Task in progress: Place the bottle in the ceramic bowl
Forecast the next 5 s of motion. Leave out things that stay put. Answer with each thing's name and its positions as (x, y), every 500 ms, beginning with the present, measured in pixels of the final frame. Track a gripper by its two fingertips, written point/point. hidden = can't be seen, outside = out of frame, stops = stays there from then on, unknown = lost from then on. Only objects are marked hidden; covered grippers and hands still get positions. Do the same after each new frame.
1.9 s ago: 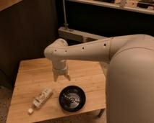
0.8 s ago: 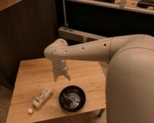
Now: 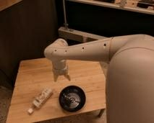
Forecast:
robot's right gripper: (55, 80)/(70, 79) (55, 79)/(70, 78) (54, 74)/(68, 77) (53, 73)/(67, 77) (54, 73)/(68, 77) (54, 74)/(67, 78) (53, 76)/(66, 81) (49, 79)/(63, 84) (47, 81)/(60, 85) (46, 82)/(59, 86) (45, 83)/(58, 87)

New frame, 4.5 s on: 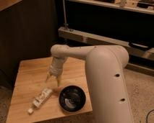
clear plastic bottle with white cap: (41, 100) (41, 100) (41, 100) (41, 100) (41, 100) (41, 100) (41, 100) (41, 100) (41, 101) (41, 102) (41, 104)
robot's right gripper: (46, 82)/(59, 86) (45, 83)/(58, 87) (44, 85)/(57, 89) (43, 86)/(56, 90) (43, 87)/(55, 91) (42, 88)/(54, 92) (41, 89)/(54, 93) (41, 89)/(53, 92) (41, 91)/(52, 93) (41, 93)/(52, 94) (38, 92)/(54, 95)

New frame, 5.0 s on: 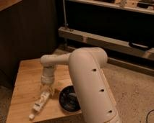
clear plastic bottle with white cap: (41, 104) (41, 104) (41, 105) (41, 105) (41, 105) (41, 99) (50, 86) (57, 86) (63, 86) (69, 87) (72, 88)
robot's right gripper: (38, 92)/(54, 95) (39, 92)/(55, 95) (39, 94)/(54, 96) (42, 97)/(48, 97) (44, 97)/(46, 97) (46, 90)/(48, 91) (56, 79)/(58, 80) (63, 80)/(65, 81) (67, 80)/(69, 81) (73, 80)/(75, 81) (75, 80)/(78, 81)

